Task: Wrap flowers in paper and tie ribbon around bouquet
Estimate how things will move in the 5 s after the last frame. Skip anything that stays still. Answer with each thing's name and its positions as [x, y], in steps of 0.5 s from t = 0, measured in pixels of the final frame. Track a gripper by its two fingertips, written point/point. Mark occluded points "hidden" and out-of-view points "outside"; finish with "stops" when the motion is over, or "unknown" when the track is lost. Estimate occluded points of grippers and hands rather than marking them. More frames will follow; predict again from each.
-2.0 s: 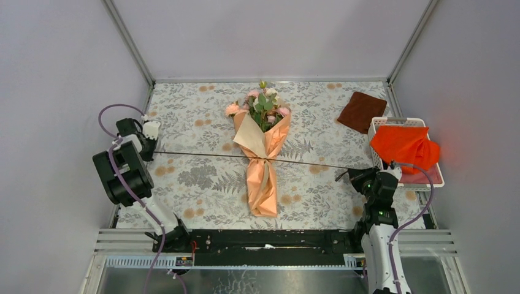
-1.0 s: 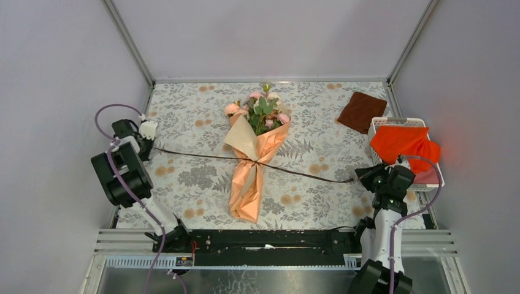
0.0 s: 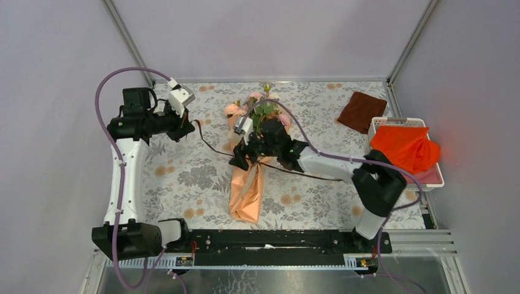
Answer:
robot's left gripper: [195, 128]/[195, 128] [196, 127]/[196, 127] [195, 131]/[195, 131] [193, 130]/[193, 130] [178, 165]/[189, 173] [217, 149]/[228, 161] [232, 141]/[243, 155] [243, 146]/[251, 154] [246, 148]/[249, 151] [250, 148]/[252, 149] [251, 149]/[251, 149]
robot's right gripper: [230, 162]/[236, 147] [226, 164]/[231, 153] [229, 159]/[230, 156] [230, 154]/[230, 154] [235, 151]/[235, 151] [237, 153]/[237, 153] [237, 150]/[237, 150] [240, 143]/[240, 143] [239, 143]/[239, 143] [238, 142]/[238, 142] [241, 146]/[250, 143]

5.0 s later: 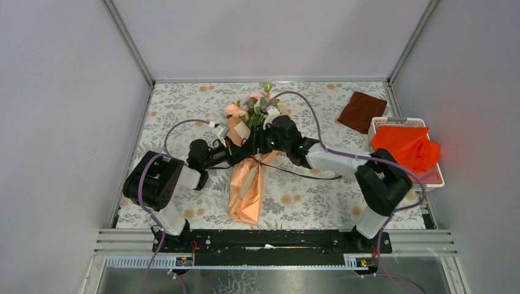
robot's left gripper: [251, 149]/[251, 149] [251, 151]/[251, 151] [250, 150]/[250, 150] [246, 147]/[246, 147] [243, 146]/[243, 146] [258, 156]/[258, 156] [260, 157]/[260, 157] [260, 156]/[260, 156] [260, 156]/[260, 156] [258, 159]/[258, 159] [259, 165]/[259, 165]
robot's right gripper: [242, 147]/[252, 144] [268, 170]/[279, 162] [271, 170]/[271, 170] [277, 202]/[277, 202] [274, 201]/[274, 201] [270, 201]/[271, 200] [262, 167]/[272, 161] [252, 157]/[265, 148] [252, 151]/[259, 146] [263, 144]/[268, 143] [272, 153]/[285, 151]

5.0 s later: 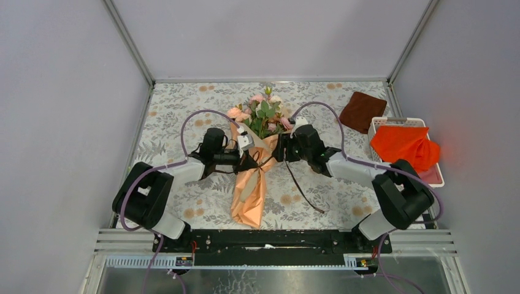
robot's right gripper: [273, 153]/[285, 152] [286, 172]/[296, 170] [288, 169]/[288, 169] [257, 144]/[257, 144] [251, 152]/[251, 152] [259, 164]/[268, 162] [268, 163]/[278, 162] [258, 159]/[266, 160] [262, 164]/[262, 164] [262, 162]/[262, 162] [261, 158]/[261, 158]

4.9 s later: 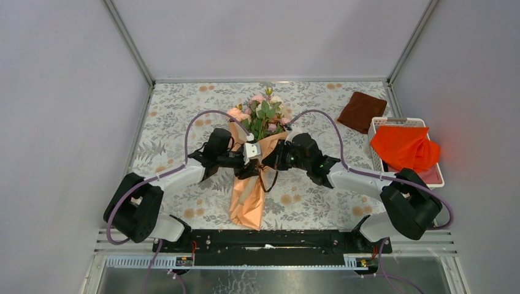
robot's left gripper: [258, 162]/[261, 173] [233, 173]/[233, 186] [240, 152]/[243, 165] [246, 151]/[251, 161] [250, 156]/[250, 156] [246, 155]/[246, 155] stops
robot's right gripper: [263, 161]/[263, 161] [256, 155]/[256, 155] [248, 152]/[248, 152] [245, 152]/[245, 152] [244, 149]/[244, 149] [251, 155]/[253, 154] [246, 165]/[248, 164] [246, 159]/[249, 157] [247, 159]/[249, 157] [251, 159]/[251, 159] [253, 167]/[253, 167]

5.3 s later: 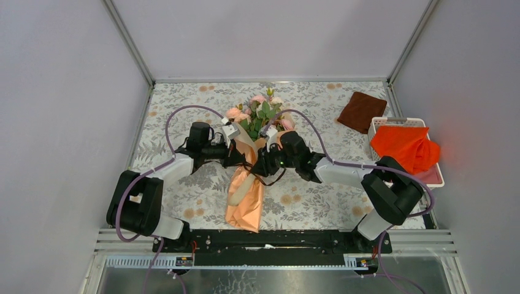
robot's right gripper: [251, 170]/[254, 167] [254, 158]/[255, 158] [256, 152]/[256, 152] [250, 160]/[250, 160] [247, 163]/[248, 163] [245, 164]/[247, 163] [244, 166]/[246, 165] [243, 169]/[246, 168] [244, 172]/[244, 172] [245, 167]/[246, 167] [243, 166]/[245, 165]

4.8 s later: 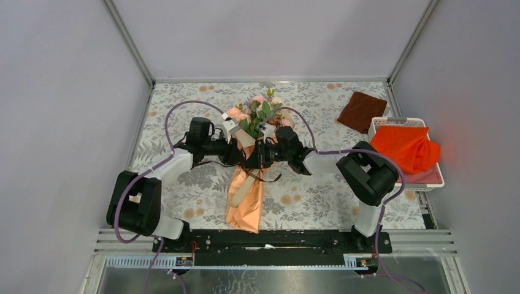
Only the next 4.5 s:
robot's left gripper: [243, 154]/[246, 158] [234, 157]/[235, 158] [241, 165]/[242, 168] [243, 163]/[244, 165] [245, 162]/[245, 165] [245, 147]/[250, 156] [251, 146]/[257, 154] [251, 148]/[251, 148] [246, 151]/[246, 151] [241, 154]/[241, 154]
robot's right gripper: [243, 165]/[245, 165] [243, 166]/[245, 165] [243, 166]/[245, 166] [243, 168]/[245, 167] [244, 167]/[244, 167] [246, 168]/[246, 168] [247, 169]/[247, 169] [254, 163]/[254, 163] [261, 159]/[261, 159] [270, 165]/[270, 165]

